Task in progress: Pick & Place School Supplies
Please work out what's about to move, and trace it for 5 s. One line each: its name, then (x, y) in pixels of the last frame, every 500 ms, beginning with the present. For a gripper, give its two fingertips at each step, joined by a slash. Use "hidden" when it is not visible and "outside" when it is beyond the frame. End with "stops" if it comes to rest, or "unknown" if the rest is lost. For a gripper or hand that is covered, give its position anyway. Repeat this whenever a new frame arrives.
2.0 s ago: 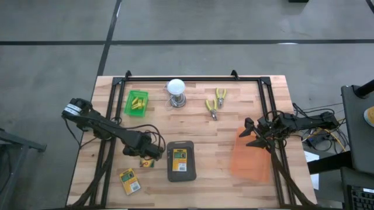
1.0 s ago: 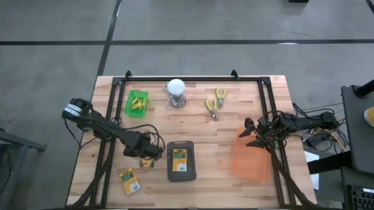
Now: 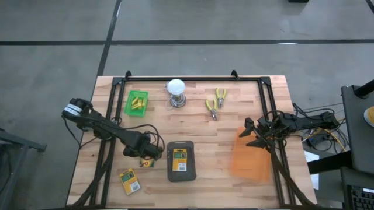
yellow crayon box with red logo: (148, 157) (148, 157) (149, 157) (149, 157) (149, 157) (156, 152) (172, 143) (173, 141) (175, 145) (177, 155) (178, 160)
robot's left gripper: (141, 155)/(155, 156) (142, 155)/(155, 156) (143, 156)/(155, 157) (143, 156)/(155, 157) (144, 155)/(156, 156) (149, 149)/(160, 151) (167, 140)/(177, 147) (167, 138)/(178, 142) (169, 143)/(180, 144) (171, 150)/(183, 151) (174, 156)/(186, 156)

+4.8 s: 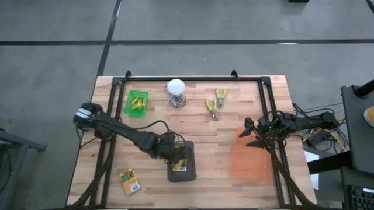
robot's left gripper: (173, 153)/(185, 153) (173, 157)/(185, 157) (173, 157)/(185, 157) (173, 157)/(185, 157) (174, 157)/(187, 157) (176, 157)/(188, 157) (175, 155)/(187, 155) (174, 156)/(186, 156) (173, 156)/(187, 156) (175, 150)/(188, 151) (167, 140)/(179, 144)

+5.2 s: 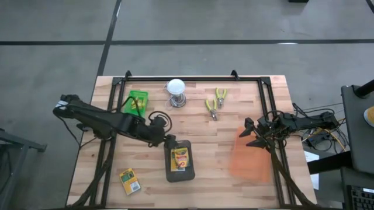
robot's left gripper: (165, 139)/(177, 142) (165, 135)/(175, 143) (161, 137)/(169, 148) (153, 146)/(160, 159) (140, 155)/(145, 164) (133, 160)/(137, 167) (130, 164)/(133, 171) (126, 167)/(131, 174) (127, 168)/(134, 174) (128, 170)/(136, 175) (128, 172)/(137, 177)

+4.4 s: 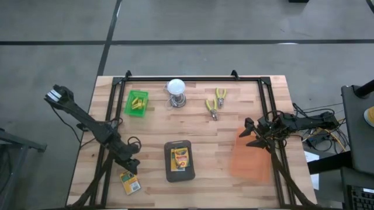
yellow crayon box with barcode: (130, 181) (130, 183) (131, 184) (131, 185) (131, 186) (132, 186) (132, 187) (132, 188) (133, 189) (136, 189) (136, 189)
robot's left gripper: (128, 169)/(136, 175) (128, 172)/(137, 177) (129, 172)/(135, 176) (129, 173)/(134, 175) (130, 174)/(133, 175) (131, 174)/(132, 175) (132, 172)/(136, 174) (131, 176)/(135, 177) (133, 176)/(135, 177) stops

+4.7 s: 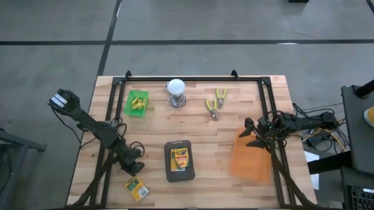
robot's left gripper: (134, 176)/(134, 176) (135, 176)/(138, 177) (139, 173)/(143, 175) (160, 154)/(162, 158) (164, 162)/(160, 166) (170, 146)/(169, 150) (144, 169)/(149, 168) (134, 160)/(140, 161) (129, 172)/(136, 167) (138, 164)/(143, 158) (138, 164)/(143, 158)

